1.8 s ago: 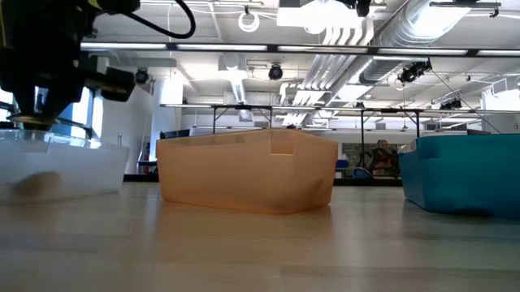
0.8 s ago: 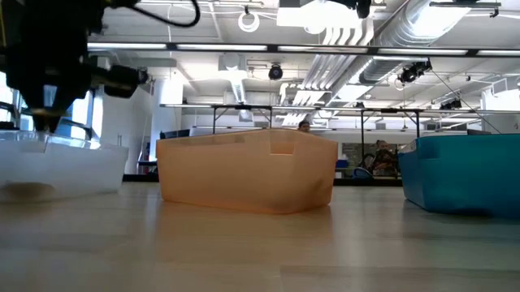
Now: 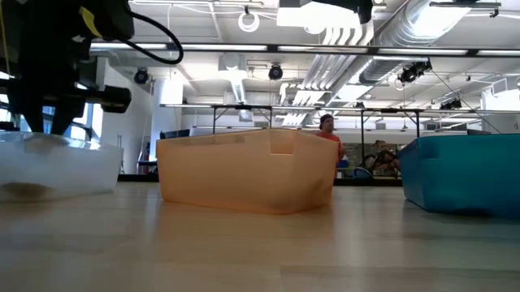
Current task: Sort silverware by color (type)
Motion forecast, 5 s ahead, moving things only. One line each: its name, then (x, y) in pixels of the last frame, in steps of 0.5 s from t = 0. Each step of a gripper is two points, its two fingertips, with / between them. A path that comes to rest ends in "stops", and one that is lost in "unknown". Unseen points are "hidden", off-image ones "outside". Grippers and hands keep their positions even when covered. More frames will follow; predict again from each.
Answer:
wooden spoon: (43, 144) (28, 170) (31, 174) (33, 176) stops
wooden spoon: (26, 191) (35, 188) (39, 188) (42, 189) stops
robot's left gripper: (45, 156)/(45, 156) (28, 178)/(28, 178) (35, 182)/(26, 182) (68, 160)/(36, 160) (157, 25)/(141, 16) outside outside outside outside stops

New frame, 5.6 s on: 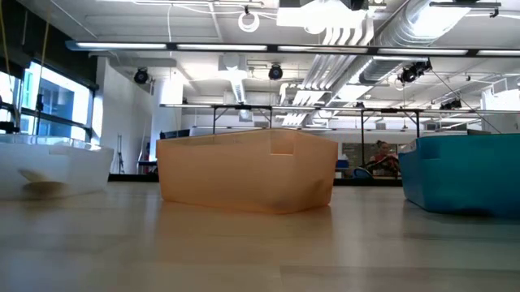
robot's left gripper: outside outside outside outside outside (146, 1)/(146, 1) (138, 23)/(138, 23) (130, 81)/(130, 81) (135, 82)/(135, 82) stops

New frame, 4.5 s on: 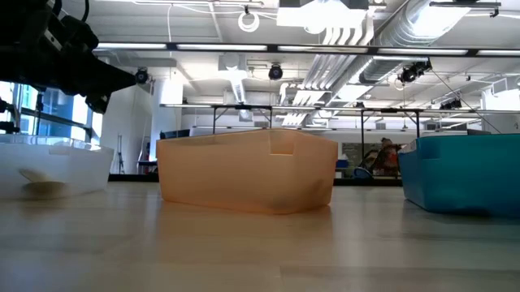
robot's right gripper: outside outside outside (409, 7)/(409, 7) (414, 29)/(414, 29) (414, 56)/(414, 56) (415, 73)/(415, 73) stops

